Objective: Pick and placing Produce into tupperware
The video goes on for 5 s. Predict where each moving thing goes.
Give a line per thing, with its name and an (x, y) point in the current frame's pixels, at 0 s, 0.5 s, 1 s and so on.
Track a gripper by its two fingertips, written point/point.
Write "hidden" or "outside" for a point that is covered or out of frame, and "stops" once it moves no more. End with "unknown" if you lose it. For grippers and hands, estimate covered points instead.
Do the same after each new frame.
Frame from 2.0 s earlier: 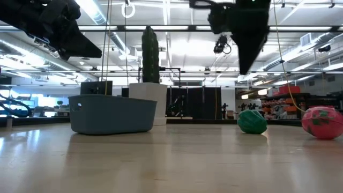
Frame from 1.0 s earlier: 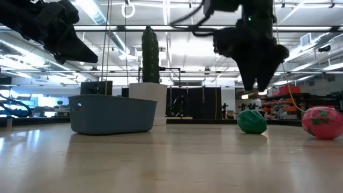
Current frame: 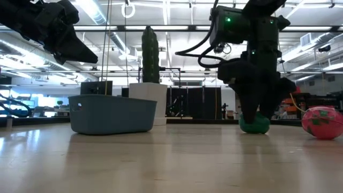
green toy pepper: (255, 122) (253, 122) (252, 122) (240, 115) (204, 93) (167, 80) (144, 88) (130, 93) hidden hidden hidden
robot's left gripper: (97, 60)/(97, 58) (97, 60)/(97, 58) (97, 60)/(97, 58) (97, 60)/(97, 58) (97, 60)/(97, 58) (99, 57)/(99, 55) (101, 55)/(102, 53) (102, 56)/(102, 54) (101, 57)/(102, 55) (101, 57)/(101, 55) (99, 60)/(100, 58)
robot's right gripper: (249, 125)/(264, 126) (248, 124)/(259, 125) (247, 124)/(256, 125) (242, 121)/(251, 123) (193, 86)/(202, 95) (157, 63)/(167, 75) (128, 78)/(138, 90) (123, 90)/(134, 96) (123, 85)/(135, 92) (184, 48)/(190, 58) (275, 74)/(261, 76)

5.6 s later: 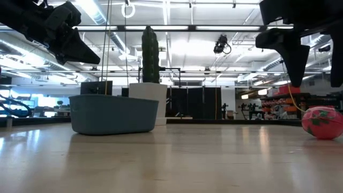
pink toy dragon fruit: (323, 123) (323, 123) (325, 123) (315, 117) (301, 109) (198, 71) (154, 52) (123, 66) hidden hidden hidden
robot's left gripper: (99, 61)/(100, 59) (98, 62)/(99, 60) (98, 62)/(99, 60) (98, 63)/(99, 61) (98, 63)/(99, 61) (98, 63)/(99, 61) (98, 63)/(99, 61) (101, 64)/(102, 62) (99, 66)/(100, 64) (99, 66)/(100, 64) (94, 33)/(94, 31)
robot's right gripper: (335, 88)/(296, 87) outside/(307, 97) outside/(306, 118) outside/(308, 132) (322, 130)/(285, 121) (188, 82)/(183, 80) (148, 51)/(152, 57) (108, 81)/(116, 83) (107, 93)/(115, 94) (111, 80)/(120, 82) (211, 7)/(210, 18)

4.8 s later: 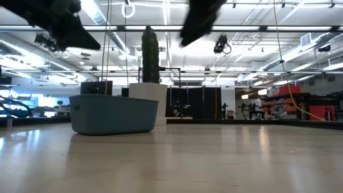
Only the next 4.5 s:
robot's left gripper: (100, 50)/(101, 49) (80, 7)/(79, 4) (81, 21)/(78, 17) (86, 28)/(83, 25) stops
robot's right gripper: (174, 43)/(176, 50) outside/(254, 10) outside/(278, 19) (289, 29)/(269, 45) (295, 24)/(274, 40) (289, 33)/(273, 45) (288, 39)/(272, 48) stops

